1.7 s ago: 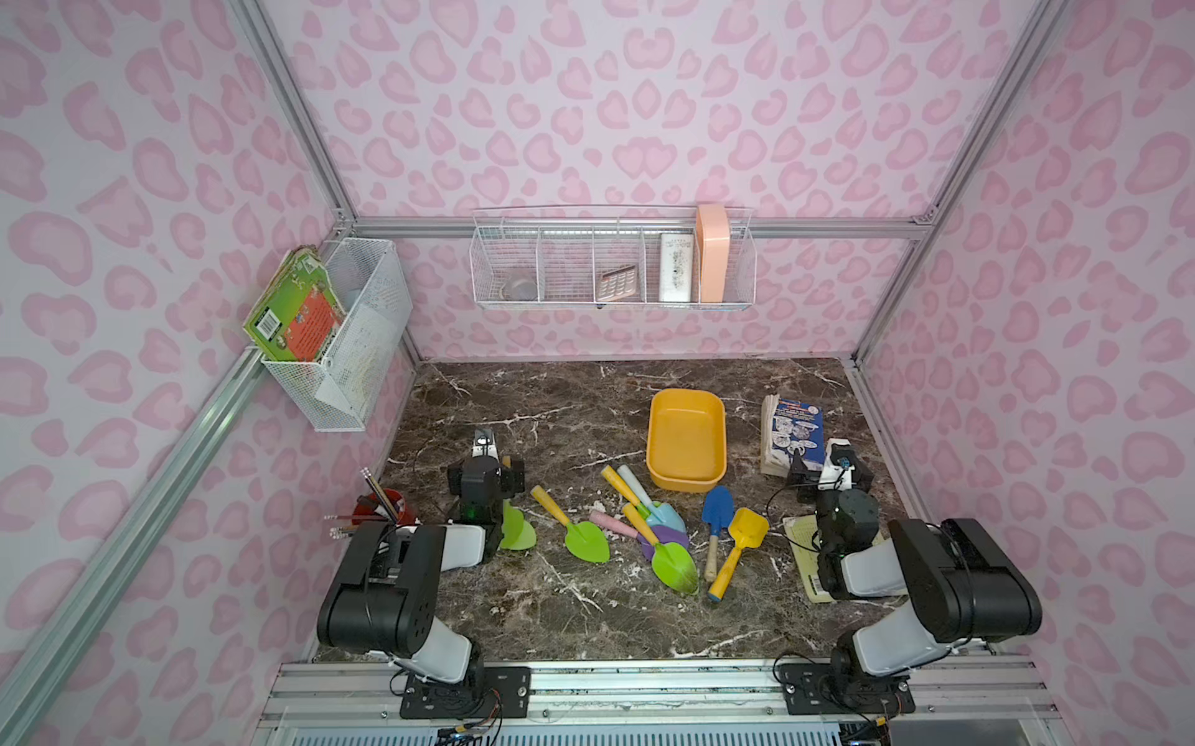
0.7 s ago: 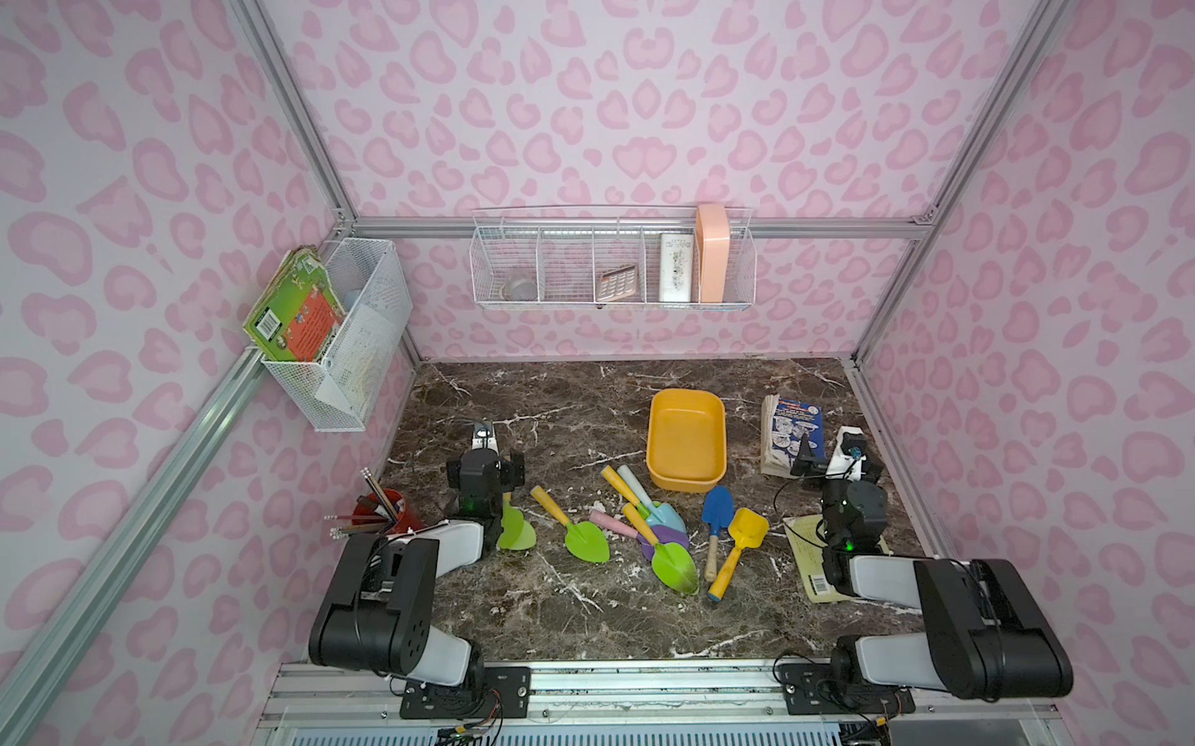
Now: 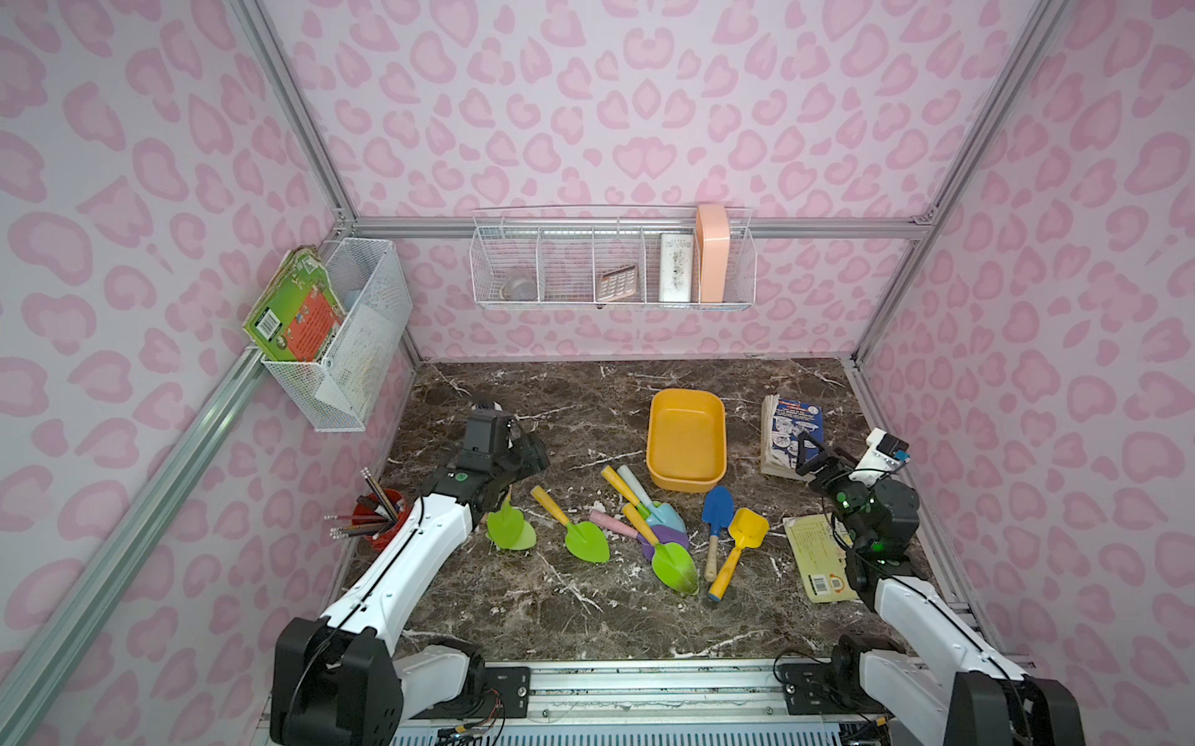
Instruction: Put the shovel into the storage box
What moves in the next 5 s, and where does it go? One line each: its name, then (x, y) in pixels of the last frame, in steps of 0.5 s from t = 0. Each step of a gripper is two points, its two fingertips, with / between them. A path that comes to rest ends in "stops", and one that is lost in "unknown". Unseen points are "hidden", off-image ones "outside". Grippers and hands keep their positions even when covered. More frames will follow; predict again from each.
green shovel with yellow handle: (573, 528) (573, 528) (573, 528) (573, 528) (573, 528) (571, 527) (570, 518) (607, 476) (647, 454) (661, 447) (672, 436)
robot's left gripper: (508, 460)/(543, 445) (529, 515)/(564, 502) (544, 530)/(573, 518) (550, 525)/(575, 514) (551, 524)/(570, 515) (559, 523)/(570, 517) (556, 511)/(564, 508) (601, 453)/(610, 452) (648, 439)/(657, 440) (660, 432)/(669, 433) (669, 420)/(677, 421)
robot's right gripper: (802, 434)/(832, 448) (719, 452)/(744, 453) (691, 482)/(714, 479) (687, 492)/(709, 489) (687, 492)/(710, 490) (688, 494)/(710, 492) (700, 472)/(724, 473) (713, 465)/(735, 468) (712, 452)/(730, 456) (706, 458)/(713, 459) (703, 459)/(715, 459)

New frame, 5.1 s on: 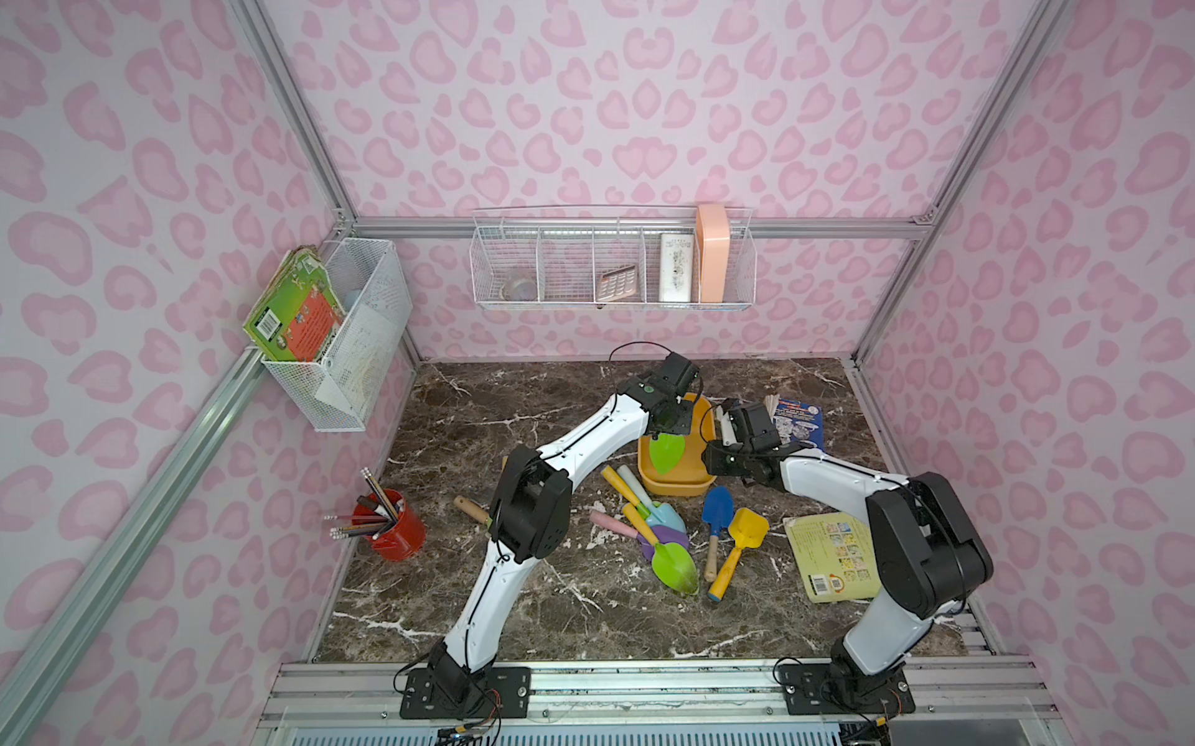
green shovel with yellow handle: (676, 433) (668, 438) (662, 443) stops
yellow shovel: (738, 550) (738, 550) (738, 550) (738, 550) (738, 550) (738, 550) (738, 550) (739, 549) (748, 527) (734, 493) (690, 501)
robot's left gripper: (669, 418)/(677, 419) (655, 432)/(662, 433) (652, 428)/(669, 429) (653, 415)/(675, 419) (606, 478)/(635, 484) (616, 515)/(644, 523) (629, 517)/(655, 524) (633, 515)/(659, 522) (639, 497)/(666, 504) (639, 477)/(670, 481) (652, 467)/(676, 468)
robot's right gripper: (702, 457)/(717, 457) (709, 451)/(724, 452) (716, 453)/(731, 455) (724, 456)/(740, 457) (718, 478)/(739, 478) (730, 525)/(752, 526) (730, 557)/(749, 561) (729, 557)/(742, 560) (743, 543)/(750, 545) (731, 501)/(738, 500) (689, 514)/(694, 509)

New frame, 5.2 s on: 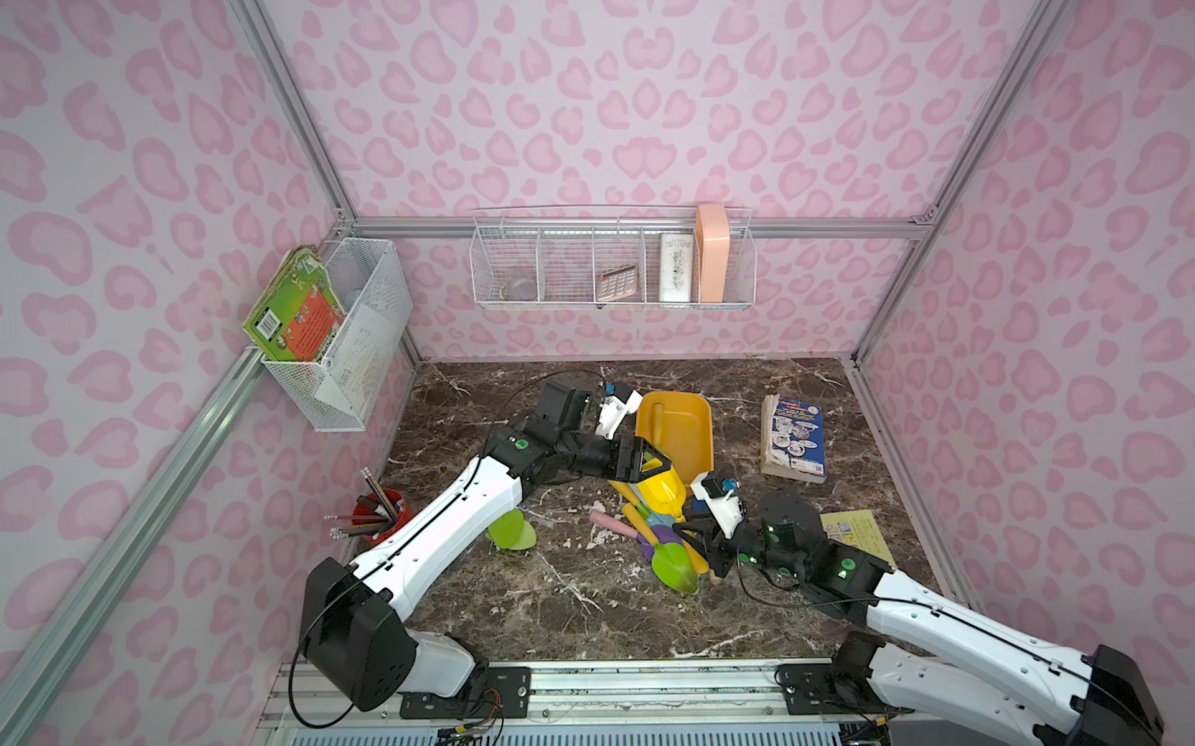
yellow shovel: (672, 511) (665, 507) (655, 498) (650, 478) (649, 443) (649, 447) (650, 490) (659, 495) (670, 481) (676, 452) (679, 445)
robot's left gripper: (647, 464)/(670, 466) (645, 492)/(655, 493) (651, 491)/(652, 492) (641, 471)/(643, 471) (652, 476)/(654, 478) (650, 495)/(652, 498) (653, 511)/(654, 514) (661, 520)/(661, 524) (667, 502)/(670, 531) (625, 476)/(658, 524) (596, 476)/(642, 509)
robot's right gripper: (674, 527)/(679, 521) (667, 528)/(671, 521) (663, 530)/(672, 516) (680, 501)/(696, 487) (685, 481)/(702, 472) (676, 474)/(688, 476) (651, 476)/(658, 486) (642, 486)/(647, 498) (655, 467)/(656, 471) (673, 433)/(675, 436) (674, 425)/(677, 427)

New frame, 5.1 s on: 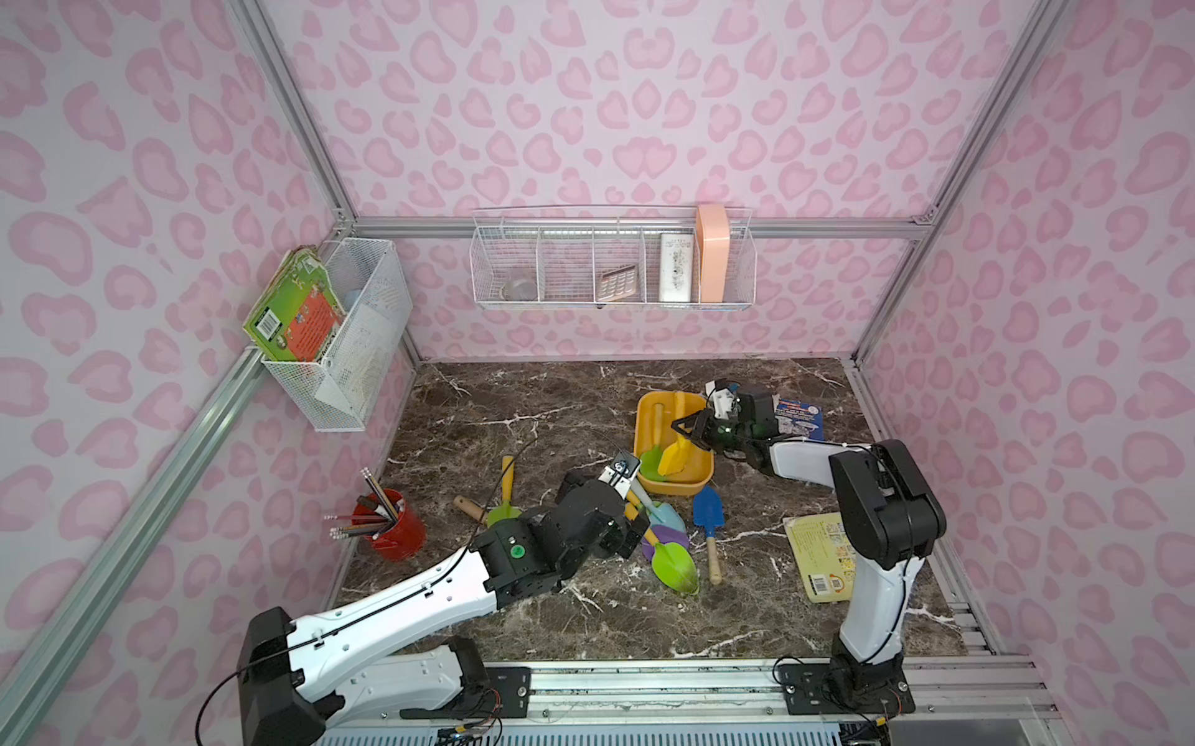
green shovel with yellow handle: (506, 507) (506, 507) (506, 507) (506, 507) (506, 507) (506, 507) (506, 507) (506, 507) (508, 506) (519, 499) (544, 484)
robot's left gripper: (596, 477)/(643, 509) (597, 480)/(643, 511) (599, 481)/(645, 511) (598, 478)/(645, 507) (576, 477)/(619, 487) (567, 492)/(607, 492) (520, 501)/(551, 490) (501, 494)/(526, 485) (501, 495)/(521, 488) (512, 493)/(522, 489) (533, 474)/(541, 472)
robot's right gripper: (673, 425)/(676, 427) (666, 424)/(669, 426) (663, 425)/(671, 429) (665, 419)/(673, 422) (674, 428)/(687, 428) (691, 482)/(704, 481) (684, 503)/(697, 501) (687, 506)/(700, 503) (686, 506)/(699, 504) (686, 502)/(698, 500) (698, 493)/(711, 492)

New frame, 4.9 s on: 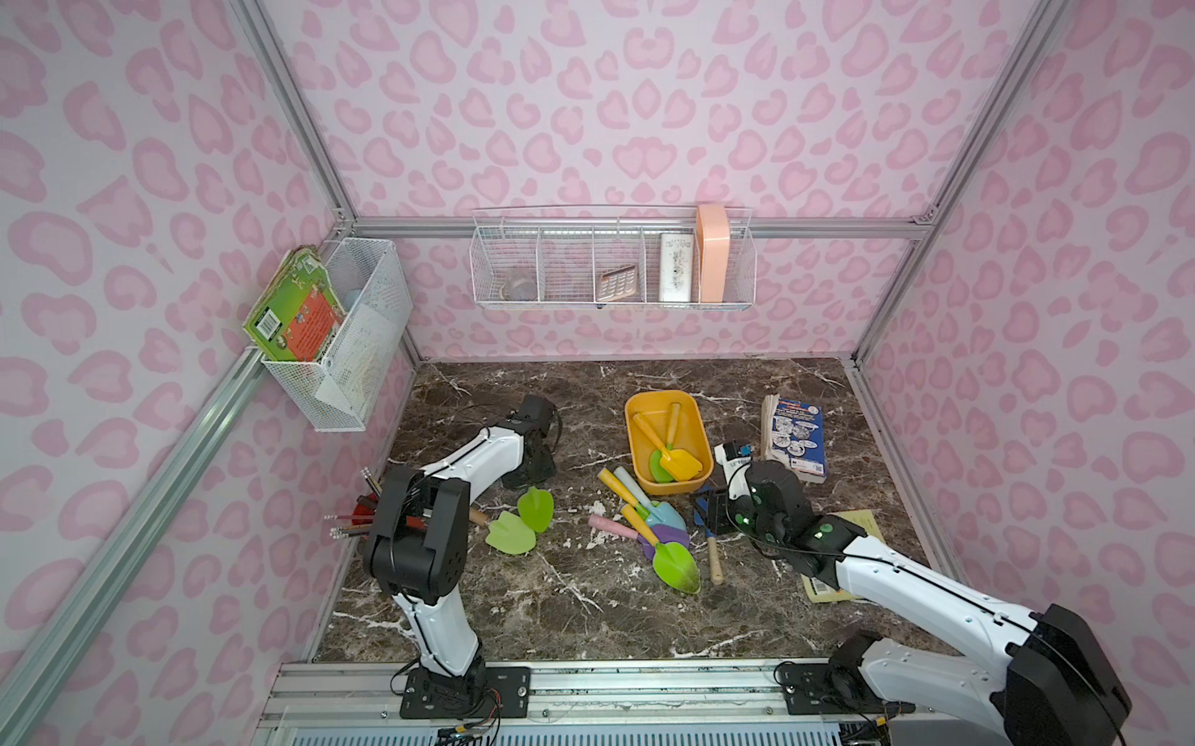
green shovel with yellow handle: (534, 489) (583, 464) (637, 441) (655, 438) (654, 435) (652, 438) stops
robot's left gripper: (527, 480)/(535, 478) (583, 448)/(591, 446) (639, 423)/(647, 422) (651, 425)/(659, 424) (648, 418)/(656, 418) (645, 421)/(656, 421) (655, 407)/(671, 408) (628, 446)/(647, 449) (593, 508)/(614, 511) stops
robot's right gripper: (691, 497)/(704, 495) (724, 467)/(738, 470) (717, 458)/(729, 461) (703, 459)/(715, 461) (711, 467)/(723, 470) (716, 469)/(728, 471) (718, 466)/(730, 468) (716, 481)/(730, 481) (707, 508)/(724, 507) (704, 552)/(721, 550) (708, 557)/(719, 557)

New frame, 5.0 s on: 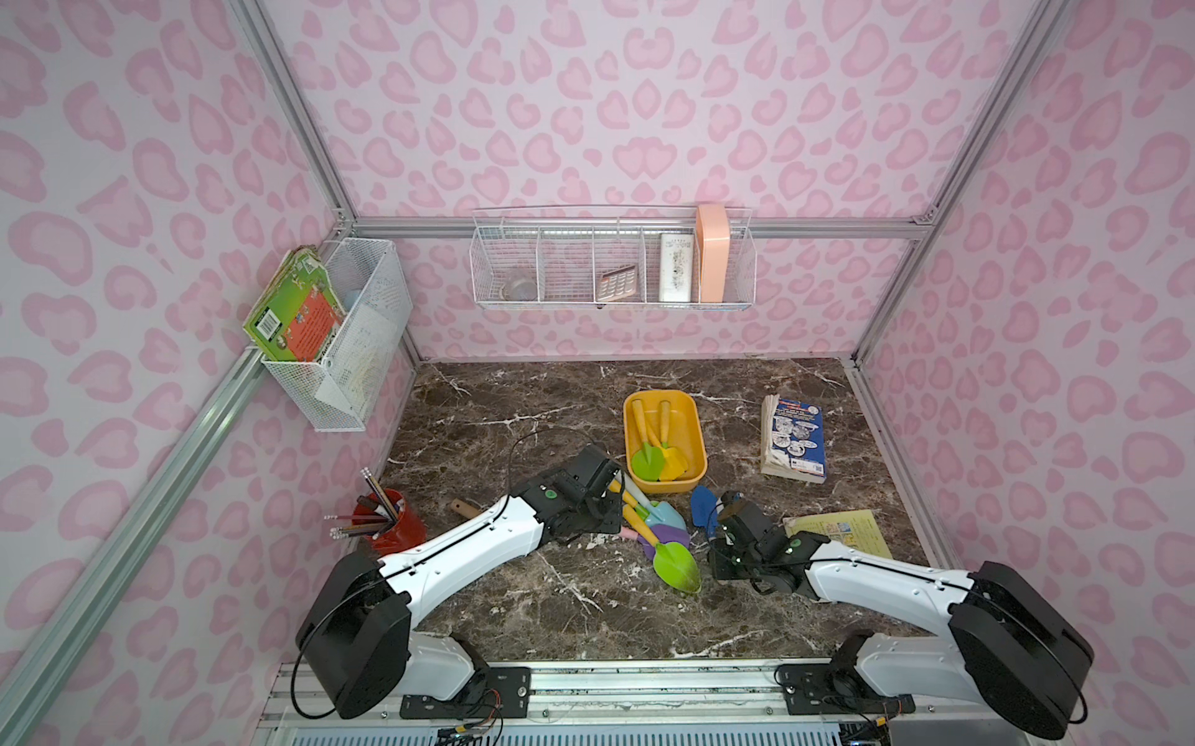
blue shovel with wooden handle: (708, 528) (721, 518) (719, 490) (672, 484) (651, 499) (635, 486) (614, 459) (631, 439) (647, 436) (653, 435) (657, 436)
robot's left gripper: (601, 513)/(621, 514) (609, 495)/(638, 497) (612, 480)/(643, 484) (621, 483)/(651, 486) (629, 489)/(641, 488) (628, 482)/(630, 482) (599, 444)/(601, 444) (611, 425)/(612, 424) (628, 428)/(630, 427) (633, 430)/(635, 430) (638, 433)/(640, 433)
robot's right gripper: (708, 557)/(719, 557) (722, 553)/(730, 553) (724, 527)/(731, 525) (688, 518)/(694, 513) (675, 537)/(679, 530) (688, 506)/(705, 491) (690, 490)/(704, 490) (670, 453)/(668, 460) (663, 437)/(654, 446) (662, 432)/(659, 436) (668, 425)/(665, 428)

